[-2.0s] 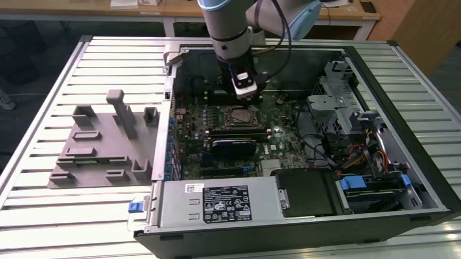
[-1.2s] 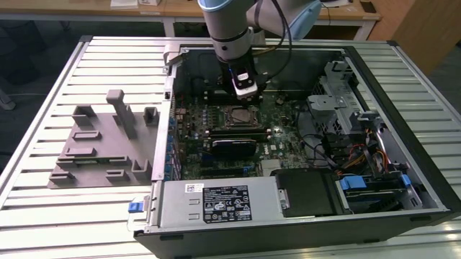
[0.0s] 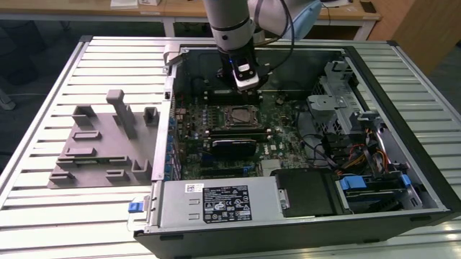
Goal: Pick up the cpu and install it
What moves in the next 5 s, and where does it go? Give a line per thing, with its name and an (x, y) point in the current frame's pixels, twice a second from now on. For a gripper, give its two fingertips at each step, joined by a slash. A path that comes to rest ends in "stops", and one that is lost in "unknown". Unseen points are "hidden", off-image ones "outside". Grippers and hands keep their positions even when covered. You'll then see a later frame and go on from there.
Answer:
gripper: (247, 101)/(247, 101) (247, 101)/(247, 101) (247, 103)/(247, 103) (247, 105)/(246, 105) (245, 108)/(245, 108) (244, 111)/(244, 111) (243, 114)/(243, 114) stops

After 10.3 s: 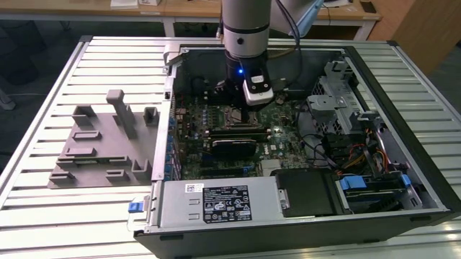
gripper: (245, 123)/(245, 123) (244, 122)/(244, 122) (243, 123)/(242, 123) (241, 124)/(241, 124) (241, 125)/(241, 125) (240, 125)/(240, 125) (238, 126)/(238, 126) (235, 128)/(235, 128) stops

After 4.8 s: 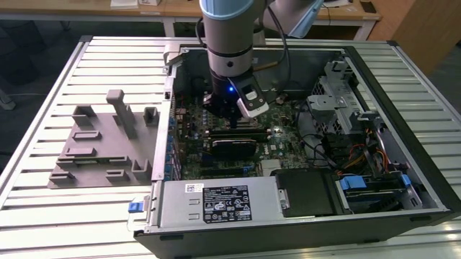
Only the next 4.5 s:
gripper: (233, 128)/(233, 128) (232, 129)/(232, 129) (231, 130)/(231, 130) (230, 130)/(229, 130) (227, 129)/(227, 129) (225, 129)/(225, 129) (223, 129)/(223, 129) stops

